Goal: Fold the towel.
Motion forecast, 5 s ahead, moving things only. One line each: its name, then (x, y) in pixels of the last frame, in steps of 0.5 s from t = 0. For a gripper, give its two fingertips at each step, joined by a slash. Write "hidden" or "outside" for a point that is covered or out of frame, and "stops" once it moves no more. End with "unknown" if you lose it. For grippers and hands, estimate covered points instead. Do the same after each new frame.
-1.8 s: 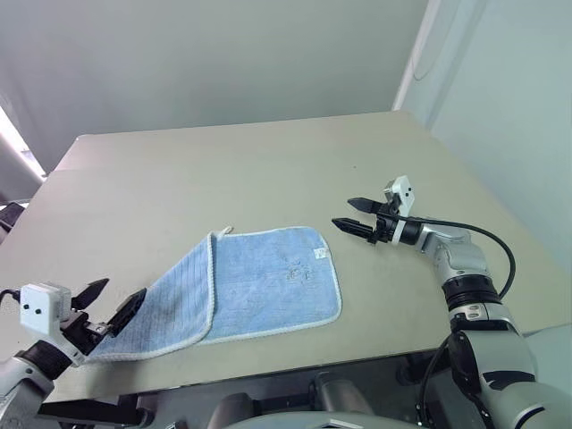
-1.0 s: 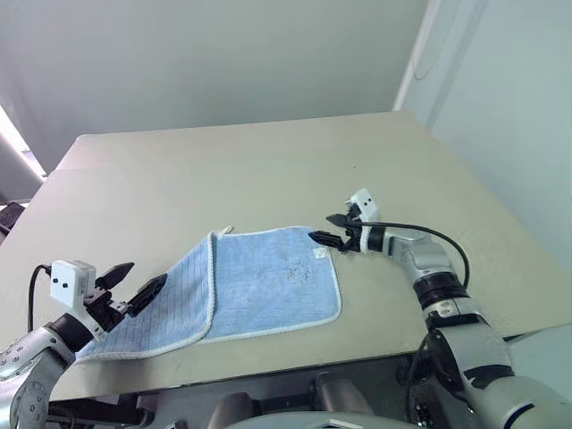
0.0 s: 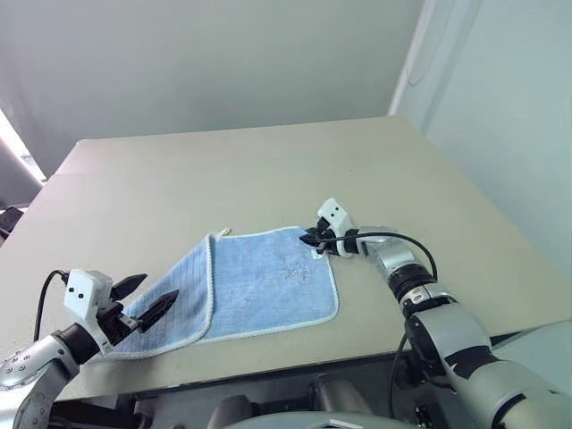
light blue towel: (231, 292) (229, 292) (228, 292) (229, 289) (222, 239) (212, 169) (221, 199) (229, 251) (231, 260) (231, 254) (231, 255)
left gripper: (147, 274)/(179, 290) (173, 294)/(202, 315) (189, 310)/(204, 323) (166, 296)/(170, 300) (123, 218)/(126, 221) (91, 134)/(94, 137) (95, 200)/(98, 203) (95, 270)/(98, 273) (108, 268)/(112, 271) (118, 242)/(135, 248) (116, 229)/(147, 242)
right gripper: (305, 231)/(299, 238) (302, 232)/(298, 237) (301, 233)/(297, 237) (303, 230)/(299, 233) (311, 186)/(307, 190) (324, 131)/(320, 133) (341, 172)/(336, 177) (348, 234)/(343, 240) (340, 238)/(335, 243) (329, 220)/(320, 228) (342, 219)/(334, 221)

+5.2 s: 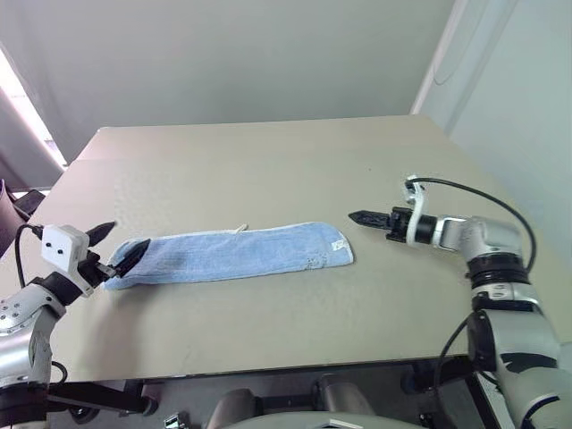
light blue towel: (231, 255) (227, 255) (223, 256) (226, 255) (235, 256) (242, 258) (250, 261) stops
left gripper: (116, 223)/(150, 239) (187, 252)/(211, 274) (197, 254)/(221, 278) (196, 256)/(220, 280) (194, 257)/(218, 283) (192, 260)/(216, 285) (189, 262)/(214, 287) (186, 264)/(212, 288) (180, 263)/(205, 287) (166, 262)/(193, 280) (143, 268)/(172, 275)
right gripper: (351, 219)/(348, 214) (357, 260)/(351, 249) (329, 260)/(318, 244) (331, 252)/(324, 244) (336, 252)/(333, 249) (316, 259)/(312, 256) (296, 265)/(292, 262) (285, 260)/(281, 261) (285, 236)/(280, 248) (276, 243)/(267, 261) (273, 228)/(261, 251)

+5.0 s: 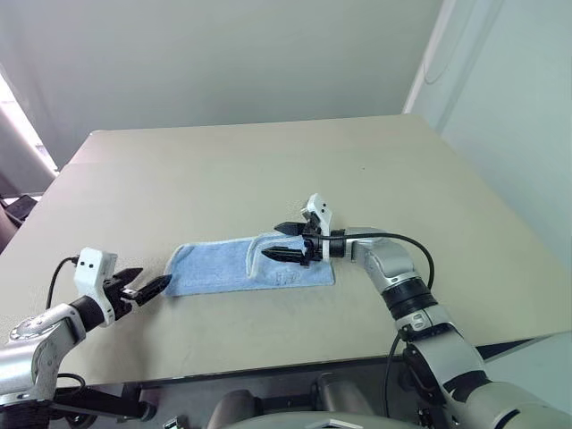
light blue towel: (251, 265) (255, 264) (258, 263) (207, 266) (210, 265) (223, 269) (227, 267) (230, 267) (233, 267) stops
left gripper: (143, 268)/(172, 275) (174, 275)/(191, 276) (197, 283)/(199, 282) (137, 281)/(140, 278) (161, 262)/(164, 259) (232, 279)/(236, 278) (250, 277)/(256, 279) (252, 269)/(258, 277) (253, 261)/(261, 276) (255, 255)/(264, 275) (227, 247)/(238, 270)
right gripper: (273, 228)/(261, 251) (284, 231)/(269, 248) (287, 229)/(272, 246) (298, 226)/(285, 246) (305, 231)/(292, 252) (316, 231)/(300, 248) (323, 235)/(305, 250) (313, 237)/(298, 257) (304, 239)/(292, 263) (297, 241)/(288, 268) (283, 270)/(278, 267)

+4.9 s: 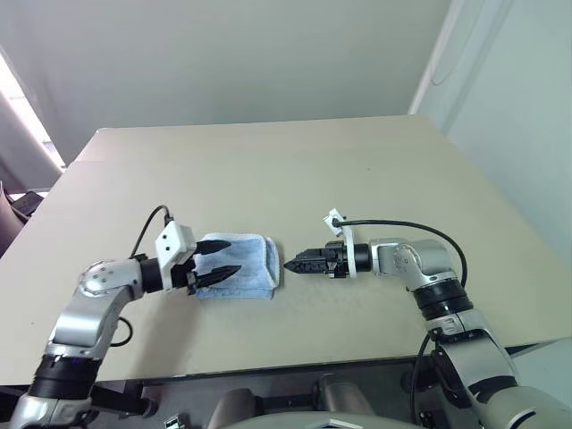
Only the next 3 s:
light blue towel: (235, 267) (233, 266) (229, 266) (227, 266) (212, 205) (224, 199) (243, 210)
left gripper: (231, 243)/(241, 266) (211, 262)/(223, 283) (203, 265)/(216, 286) (193, 260)/(208, 280) (145, 251)/(165, 264) (134, 255)/(155, 266) (134, 263)/(156, 273)
right gripper: (288, 268)/(283, 265) (262, 278)/(256, 274) (250, 273)/(245, 270) (250, 272)/(245, 270) (230, 202)/(226, 199) (237, 200)/(232, 197) (251, 218)/(247, 215)

